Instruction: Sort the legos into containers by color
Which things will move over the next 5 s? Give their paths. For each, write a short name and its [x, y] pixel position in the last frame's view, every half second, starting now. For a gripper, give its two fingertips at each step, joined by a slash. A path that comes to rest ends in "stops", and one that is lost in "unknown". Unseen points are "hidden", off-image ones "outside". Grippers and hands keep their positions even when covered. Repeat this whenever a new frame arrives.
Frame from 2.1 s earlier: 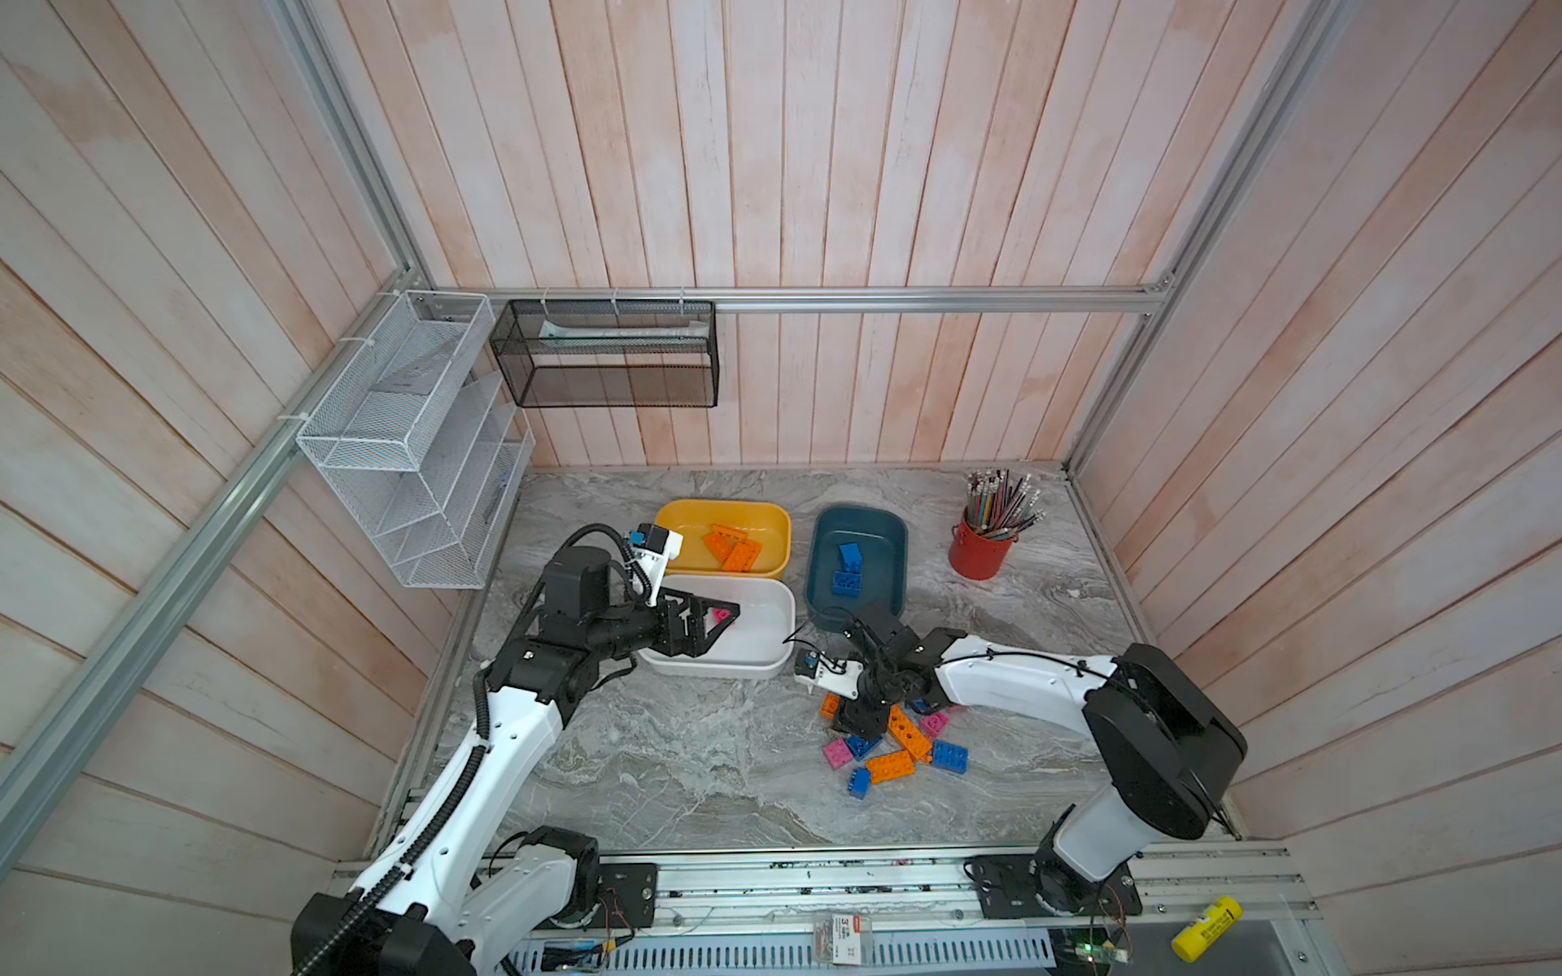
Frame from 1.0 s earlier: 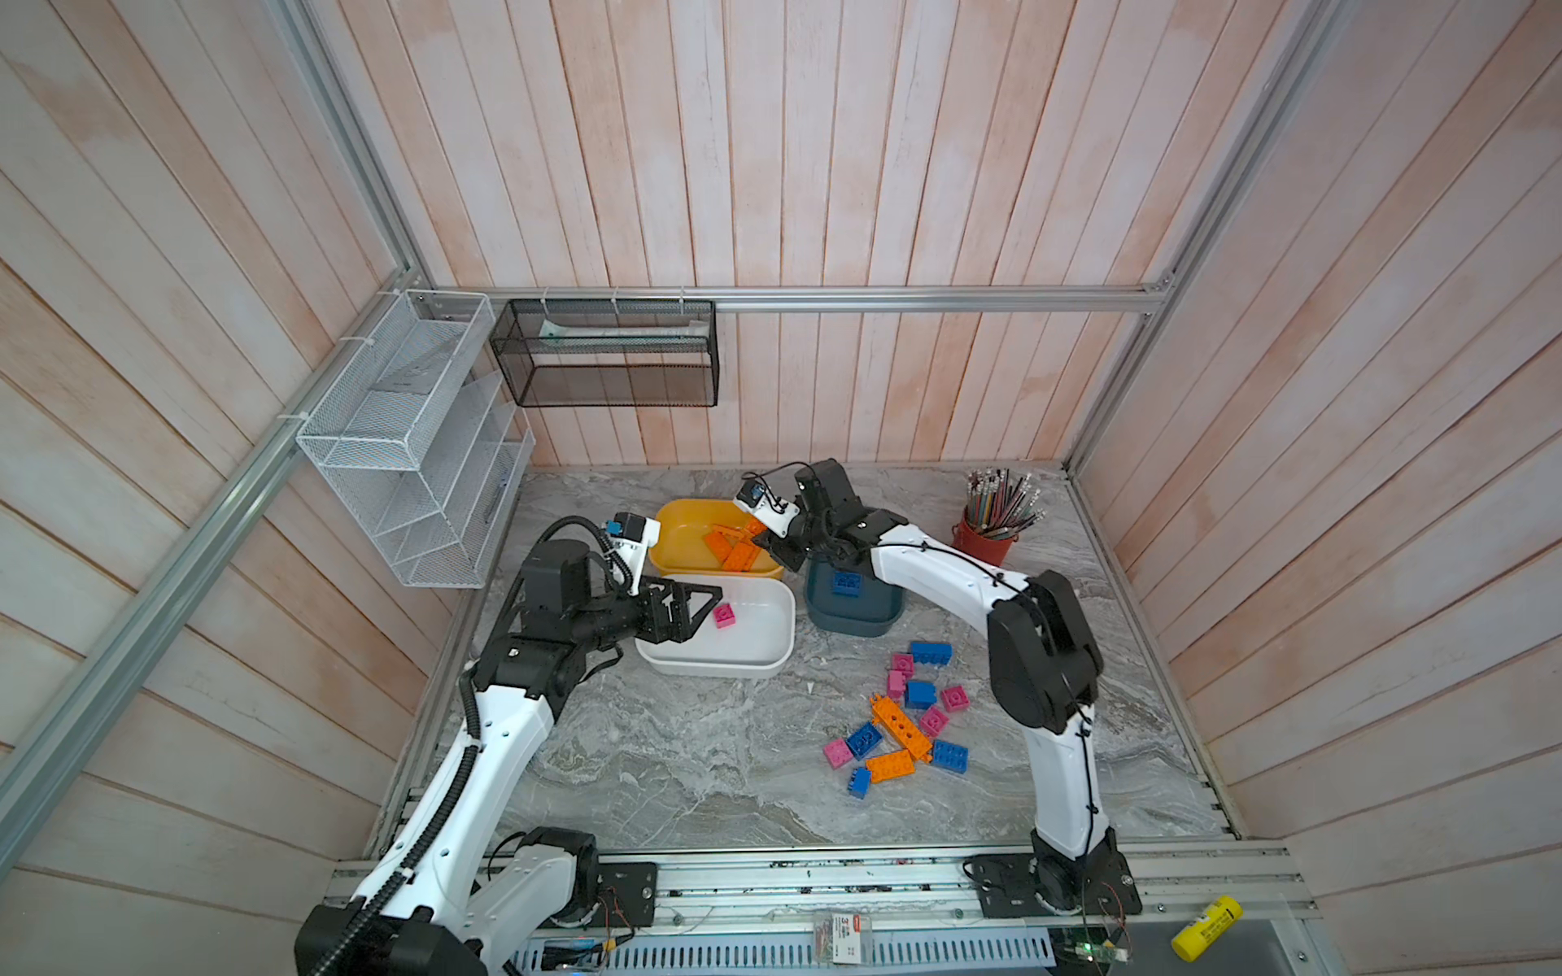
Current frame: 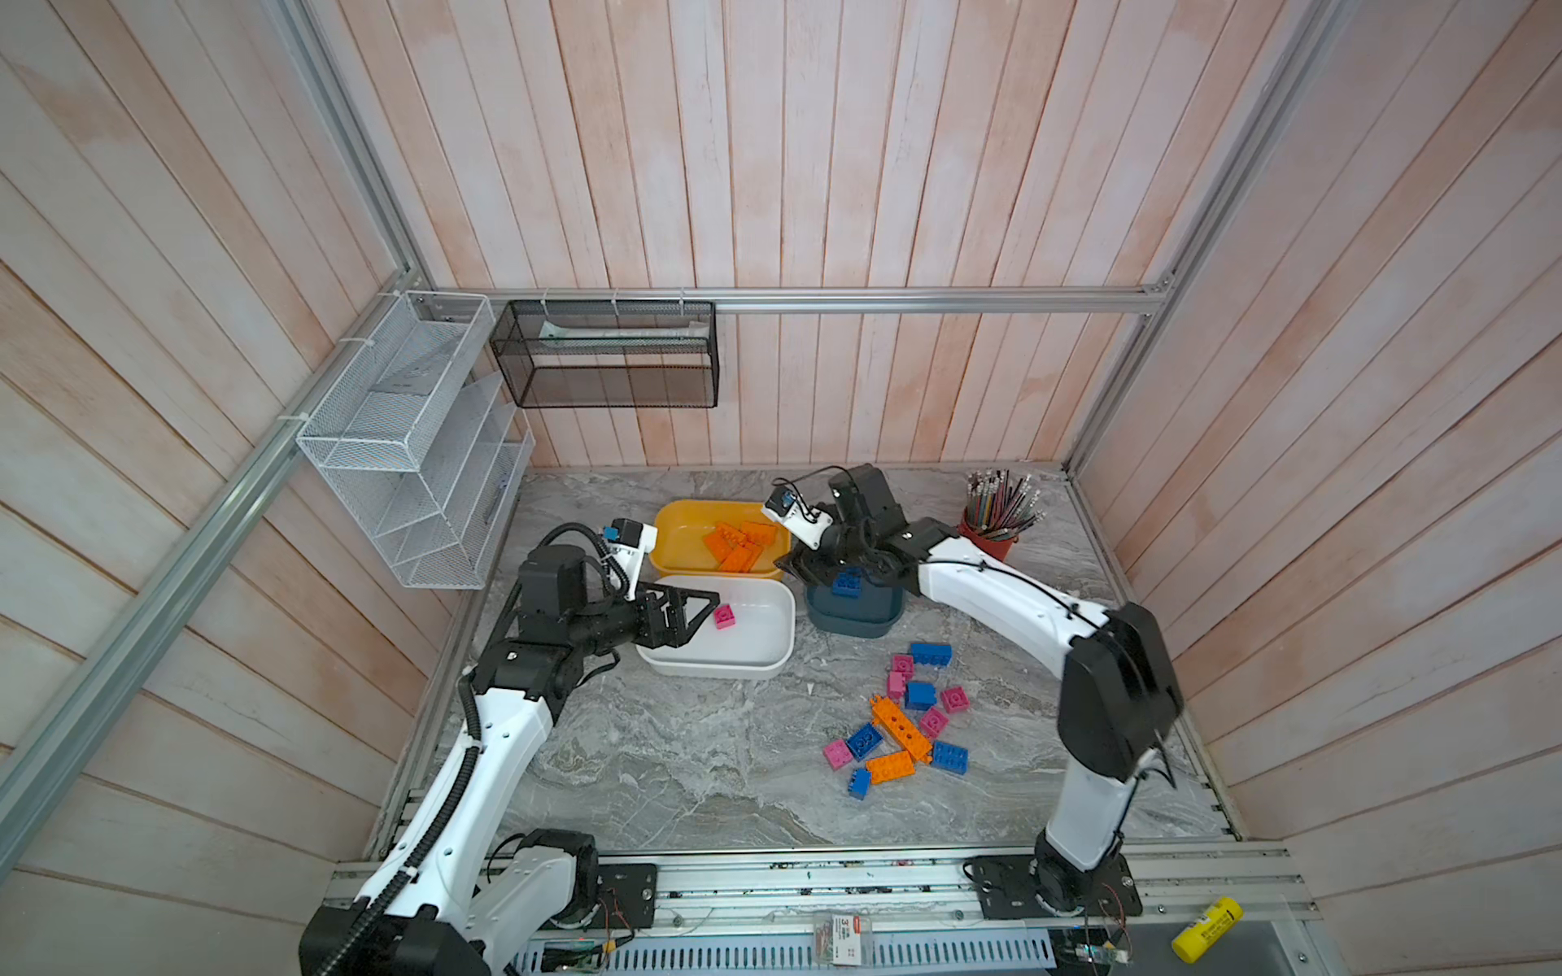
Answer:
pink square brick: [837, 754] [837, 754] [838, 755] [832, 746] [792, 667] [741, 621] [685, 623] stops
robot's right gripper: [775, 563]/[795, 529] [833, 719]/[838, 671] [833, 773]/[826, 724] [840, 769]/[834, 736] [820, 727]/[819, 706] [739, 620]/[741, 601] [690, 627]/[694, 603] [750, 622]/[757, 585] [846, 715]/[849, 668] [868, 758]/[863, 713] [863, 755]/[859, 728]

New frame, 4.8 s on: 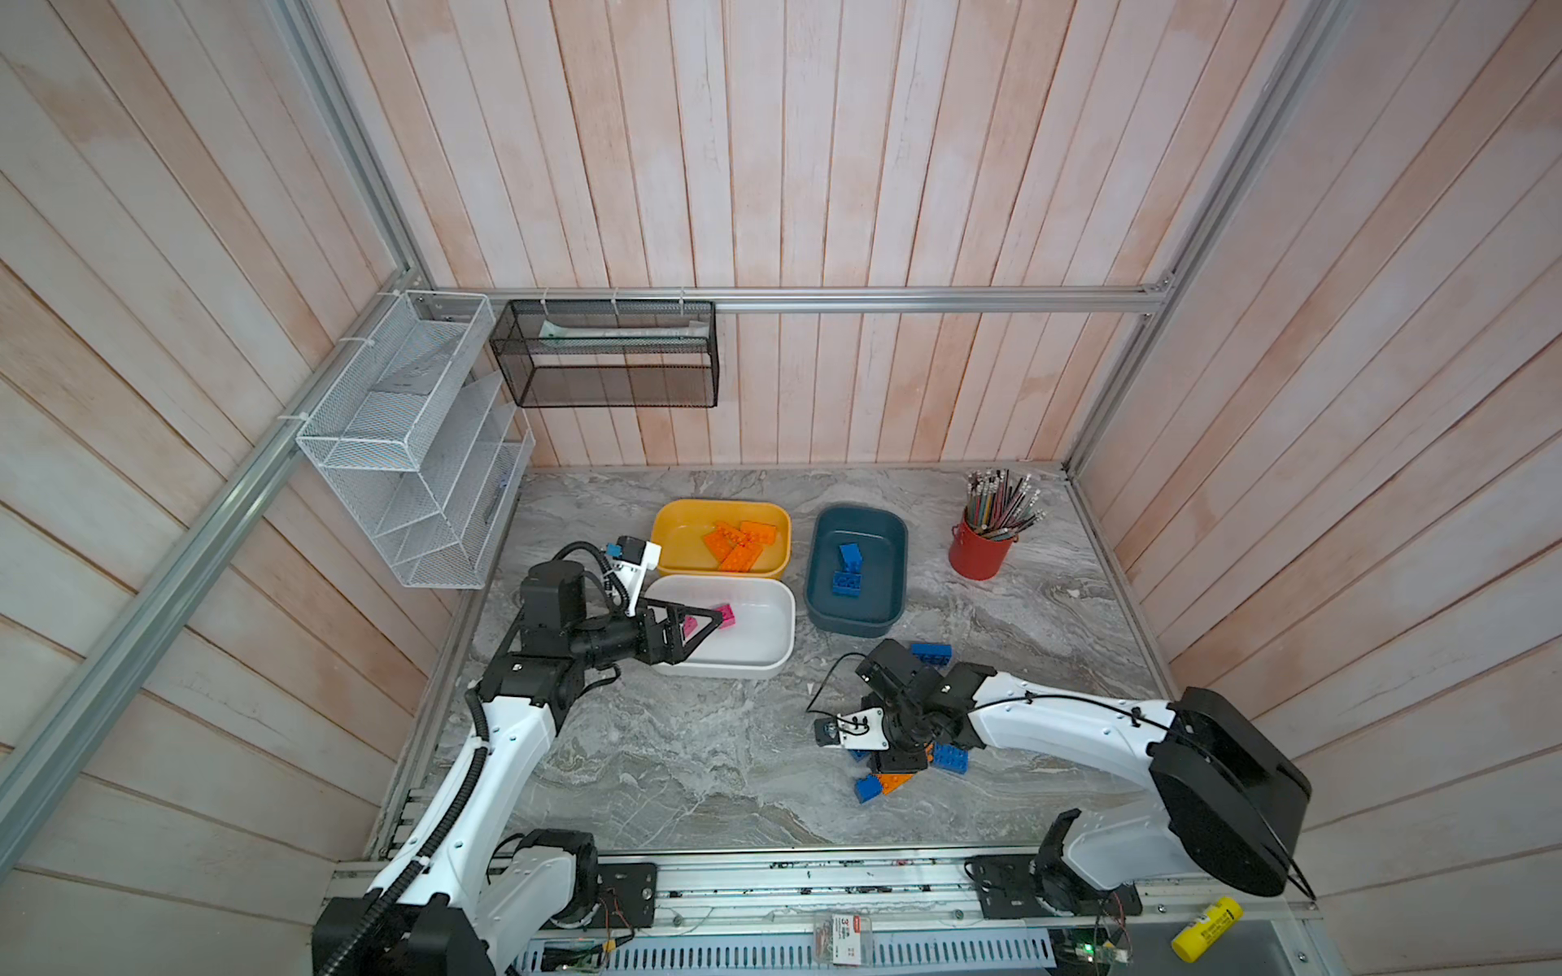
blue rectangular brick: [862, 749] [865, 674] [868, 598] [870, 567] [871, 546] [871, 544] [871, 544] [871, 544] [871, 544] [871, 544] hidden
small blue brick: [869, 788] [869, 788] [869, 788] [869, 788] [869, 788] [869, 788] [869, 788] [869, 794] [869, 713] [869, 610] [860, 550]
robot's left gripper: [685, 609]/[720, 617] [685, 610]/[720, 620] [689, 608]/[722, 616] [692, 600]/[725, 607] [691, 602]/[724, 610] [693, 601]/[726, 608] [694, 602]/[727, 609] [694, 603]/[727, 610] [696, 604]/[728, 611] [708, 578]/[739, 586] [707, 564]/[739, 567]
robot's right gripper: [871, 765]/[865, 725] [851, 741]/[848, 722] [859, 613]/[866, 595] [865, 543]/[875, 531] [863, 551]/[883, 527] [870, 671]/[882, 629] [867, 792]/[858, 745] [870, 807]/[860, 774] [863, 788]/[859, 773] [846, 611]/[850, 597] [852, 543]/[858, 533]

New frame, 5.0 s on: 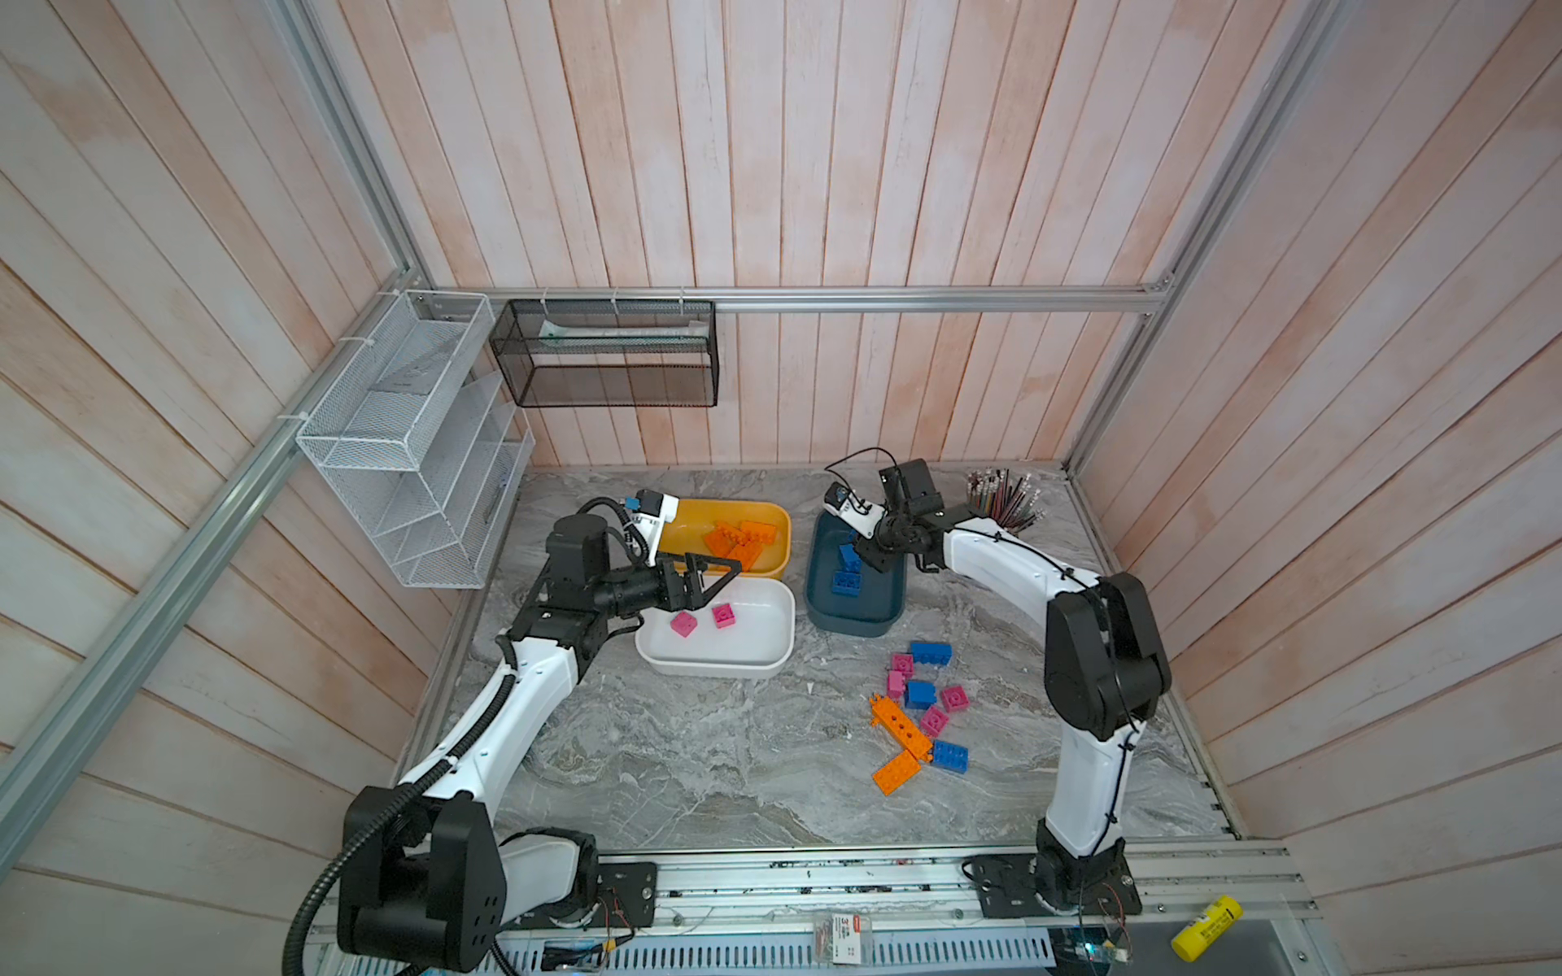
blue rectangular brick: [930, 651] [930, 651] [930, 651] [930, 651] [930, 651] [930, 651] [929, 629] [928, 599] [881, 562] stops
robot's right gripper: [852, 543]/[859, 533] [843, 547]/[853, 532] [824, 553]/[836, 535] [863, 584]/[879, 559] [934, 658]/[952, 624] [929, 669]/[941, 637] [921, 653]/[926, 638] [920, 616]/[924, 604] [872, 552]/[878, 542] [866, 555]/[882, 531] [888, 597]/[922, 580]

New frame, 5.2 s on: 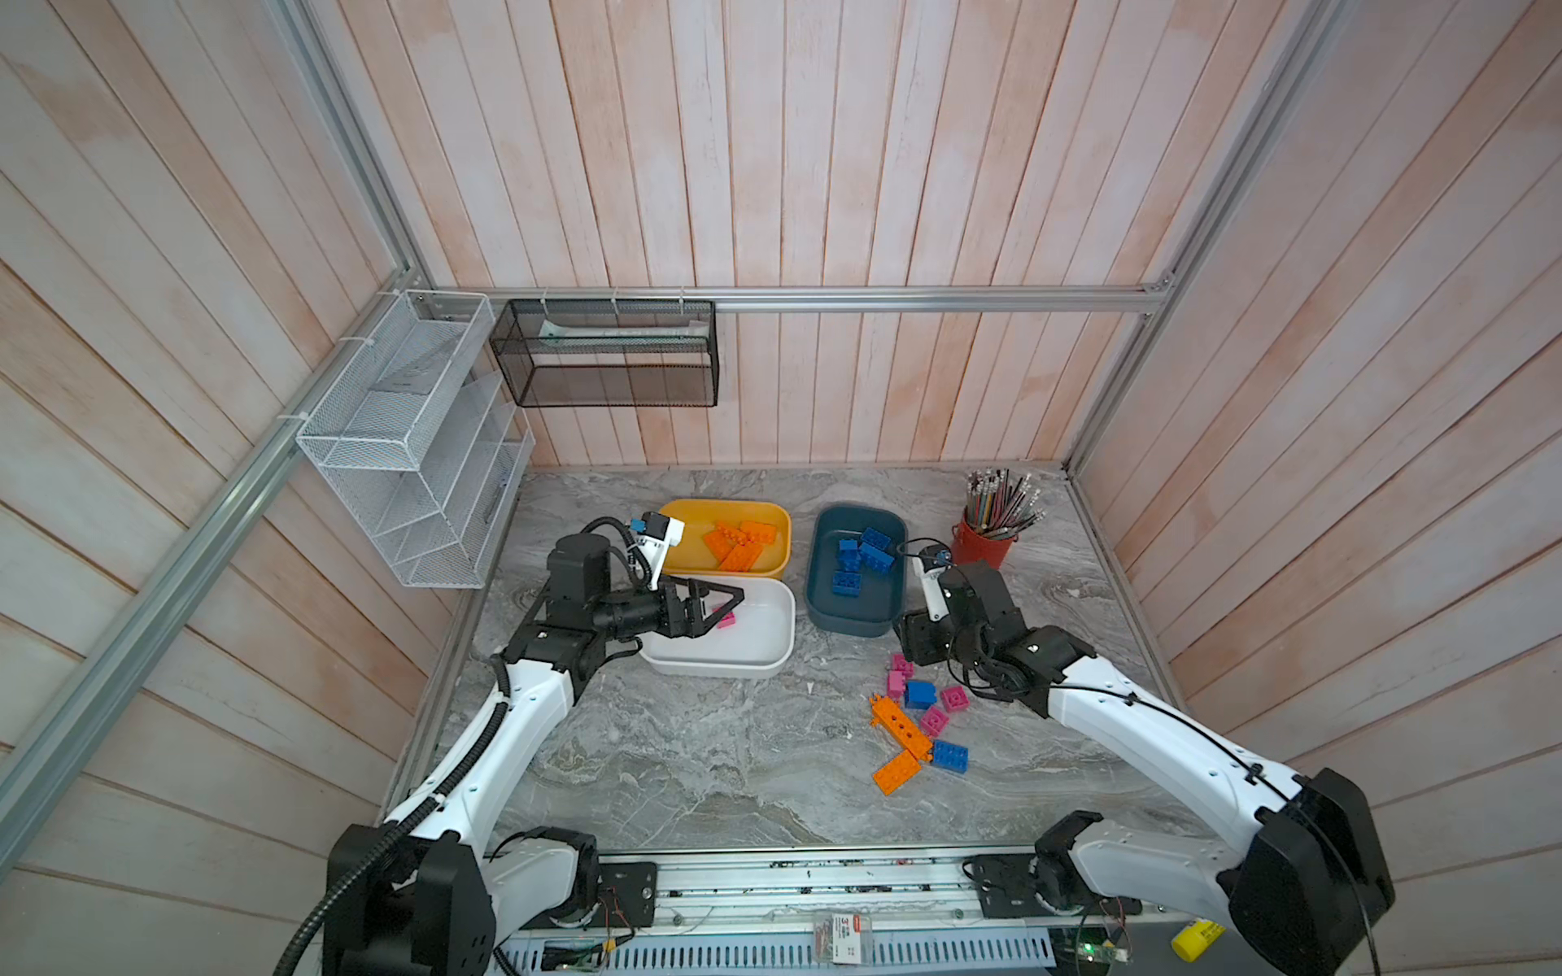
pink square brick: [903, 664] hidden hidden hidden [859, 590] hidden hidden [742, 605] stops
robot's left gripper: [709, 589]/[742, 595] [709, 595]/[742, 600] [710, 596]/[742, 601] [710, 599]/[742, 604] [687, 585]/[728, 594] [650, 580]/[700, 584] [651, 584]/[701, 587] [686, 594]/[726, 600] stops
robot's right gripper: [895, 623]/[934, 613] [893, 662]/[932, 661] [887, 666]/[919, 666] [899, 656]/[917, 656] [819, 587]/[835, 584] [738, 604]/[752, 598] [746, 596]/[775, 581] [853, 663]/[886, 640] [885, 694]/[906, 677] [892, 697]/[904, 687] [872, 661]/[882, 653]

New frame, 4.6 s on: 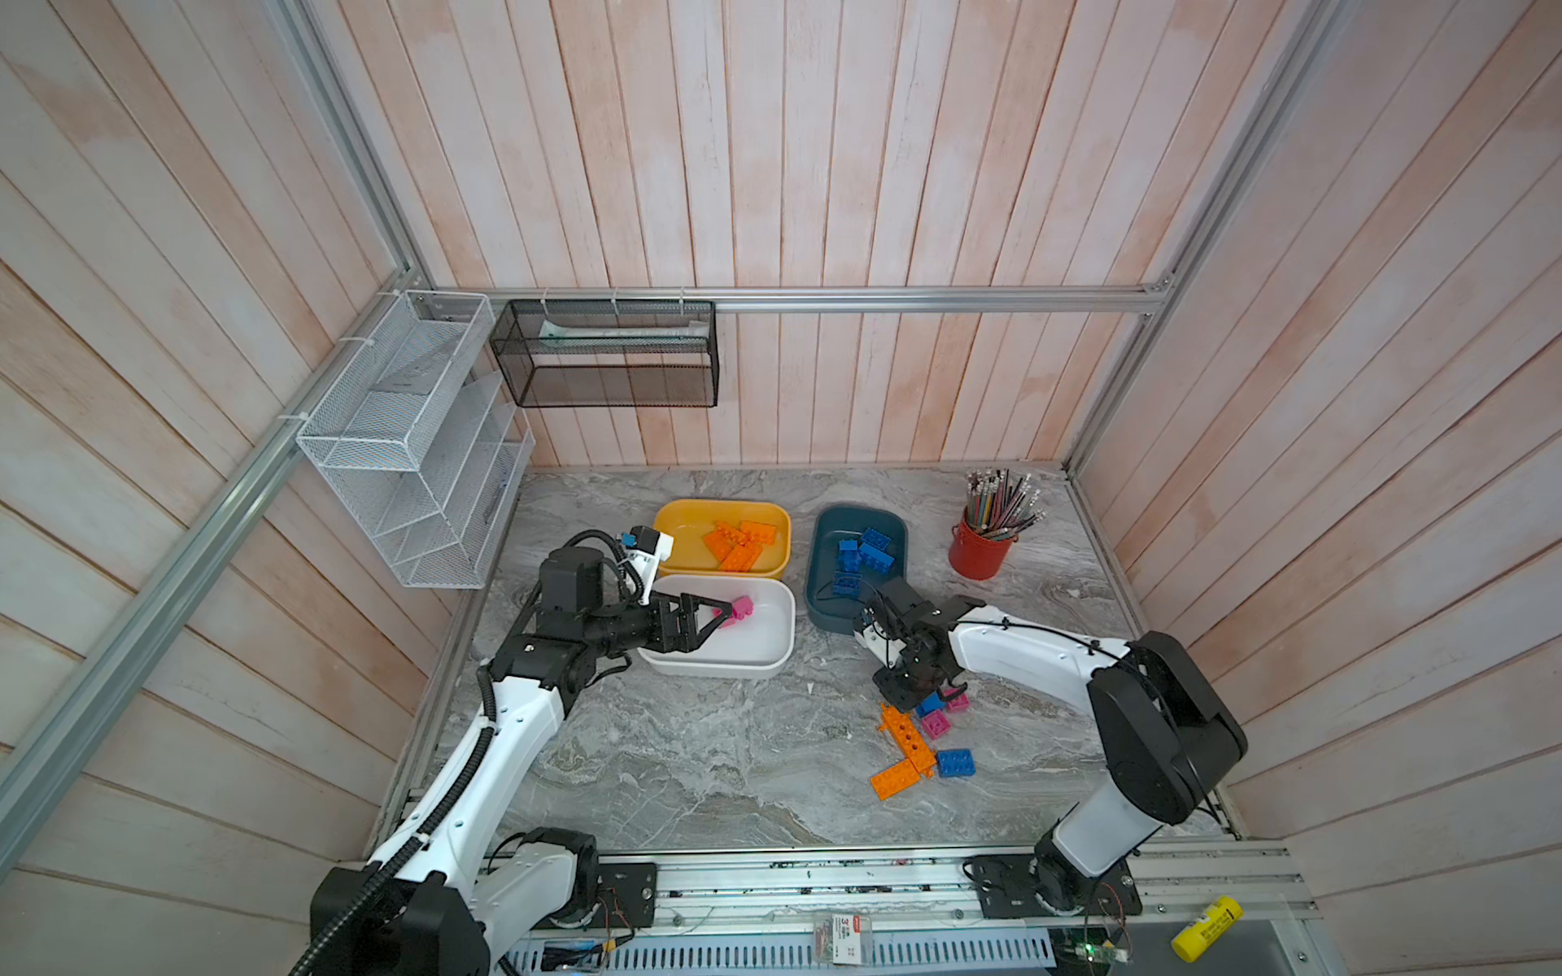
pink square brick: [742, 605] [742, 605] [742, 605] [742, 610] [742, 640] [742, 644] [744, 642] [754, 623] stops
white tray: [718, 625] [718, 625] [718, 625] [716, 629] [708, 654] [707, 656] [709, 654] [733, 641] stops
robot's left gripper: [690, 604]/[730, 609] [689, 606]/[729, 612] [678, 602]/[720, 607] [671, 595]/[713, 599] [670, 596]/[712, 598] [665, 594]/[708, 595] [660, 594]/[703, 593] [660, 594]/[703, 593] [661, 594]/[704, 594] [681, 597]/[719, 597] [688, 598]/[726, 600]
robot's right gripper: [892, 698]/[904, 689] [857, 643]/[867, 635] [760, 571]/[769, 564] [732, 532]/[741, 526] [738, 594]/[745, 585] [730, 645]/[735, 634] [749, 653]/[759, 632] [754, 619]/[766, 599] [746, 623]/[758, 603] [839, 641]/[860, 615] [880, 725]/[910, 711]

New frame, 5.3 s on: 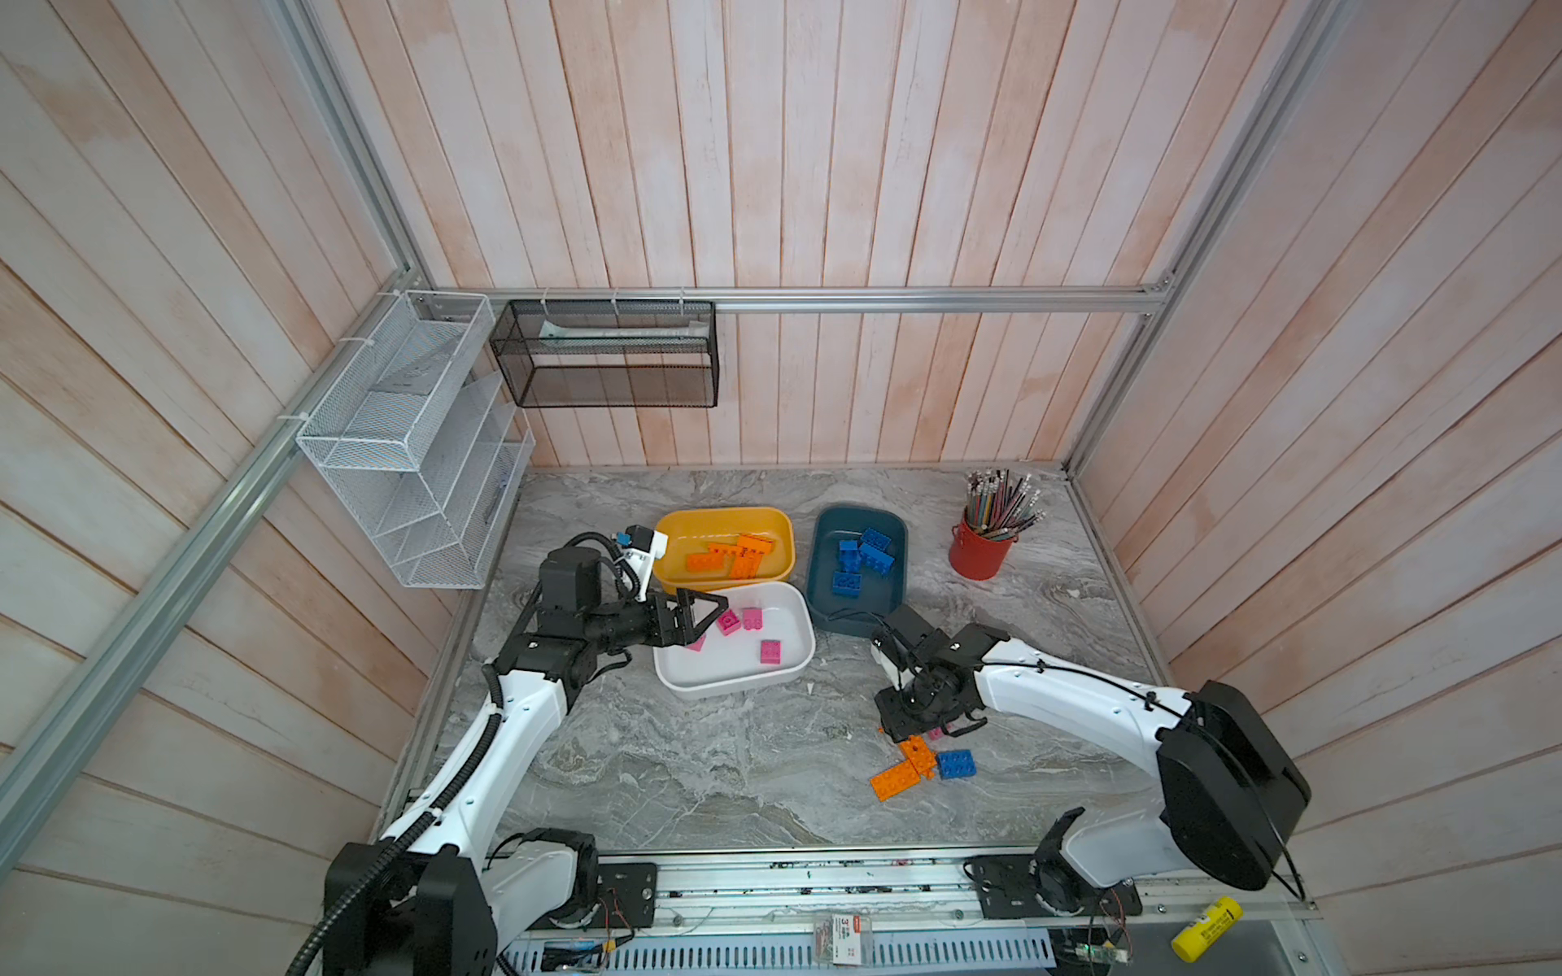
long orange brick: [908, 739] [908, 739] [863, 660] [798, 570] [754, 539] [742, 552] stops
orange rectangular brick: [893, 781] [893, 781] [857, 710] [836, 672] [832, 666] [832, 666] [832, 666] [832, 666] [832, 671] [832, 673] hidden
robot's right gripper: [886, 727]/[916, 715] [896, 749]/[920, 739] [867, 687]/[884, 680] [783, 580]/[798, 572] [724, 520]/[737, 512] [729, 550]/[750, 534] [812, 597]/[839, 578] [840, 655]/[880, 659] [819, 654]/[856, 665] [824, 657]/[856, 665] [838, 670]/[863, 673]

